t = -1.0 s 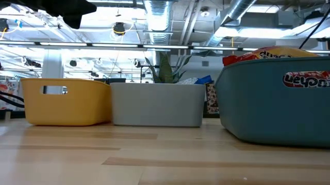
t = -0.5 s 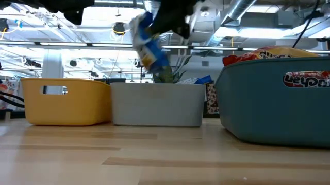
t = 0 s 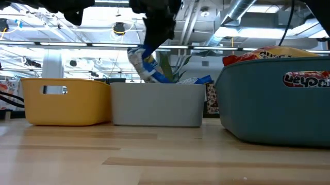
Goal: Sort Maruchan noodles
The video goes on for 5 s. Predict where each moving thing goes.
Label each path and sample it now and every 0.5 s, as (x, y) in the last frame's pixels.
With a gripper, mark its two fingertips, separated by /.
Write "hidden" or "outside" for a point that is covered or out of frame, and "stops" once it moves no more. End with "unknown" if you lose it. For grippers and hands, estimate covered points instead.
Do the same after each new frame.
blue and white snack bag: (150, 67) (143, 72) (137, 76) stops
robot's left gripper: (93, 1)/(93, 1) (93, 2)/(93, 2) (90, 10)/(90, 10) (88, 10)/(88, 10) (91, 24)/(91, 24) (74, 34)/(74, 34) (80, 45)/(80, 45) (81, 46)/(81, 46) (84, 49)/(84, 49) (84, 49)/(84, 49) (84, 45)/(84, 45)
robot's right gripper: (149, 55)/(149, 55) (140, 61)/(142, 62) (190, 66)/(192, 65) (229, 66)/(232, 65) (230, 76)/(232, 79) (231, 79)/(231, 79) (238, 82)/(238, 82) (237, 62)/(236, 62) (246, 62)/(246, 62) (249, 74)/(248, 76) (259, 67)/(258, 69)

